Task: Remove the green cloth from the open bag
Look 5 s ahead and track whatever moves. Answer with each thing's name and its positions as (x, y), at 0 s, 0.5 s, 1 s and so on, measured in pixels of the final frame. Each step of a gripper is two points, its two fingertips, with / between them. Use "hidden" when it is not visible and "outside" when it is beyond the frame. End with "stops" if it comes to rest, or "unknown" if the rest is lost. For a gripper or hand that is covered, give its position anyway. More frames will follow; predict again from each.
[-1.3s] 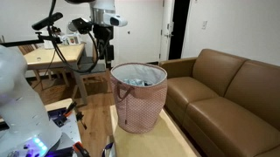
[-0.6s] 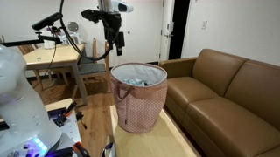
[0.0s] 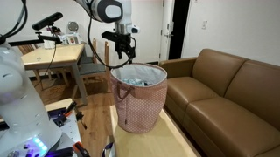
green cloth: (136, 85) (136, 85) (136, 85) (136, 85) (136, 85) (136, 86) (136, 85) (136, 83) (136, 78) (137, 72) (138, 67)
gripper: (130, 64)/(121, 60) (135, 76)/(126, 72) (136, 77)/(127, 73) (137, 84)/(128, 81) (143, 90)/(134, 89) (143, 92)/(136, 91) (141, 90)/(138, 89) (139, 80)/(138, 80) (139, 69)/(137, 69) (139, 64)/(137, 63) (142, 46)/(140, 46)

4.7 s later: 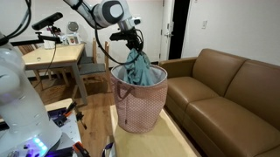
green cloth: (138, 70) (139, 65) (142, 57) (151, 52) (152, 76) (152, 109) (152, 125) (151, 137) (150, 149) (152, 149) (153, 149)
gripper: (140, 57)/(139, 57) (142, 46)/(140, 46) (146, 40)/(145, 40) (156, 26)/(155, 25) (165, 64)/(165, 63) (159, 101)/(159, 100) (159, 105)/(160, 103) (154, 131)/(155, 130) (158, 149)/(159, 147) (159, 149)/(163, 143) (167, 134)/(173, 122)

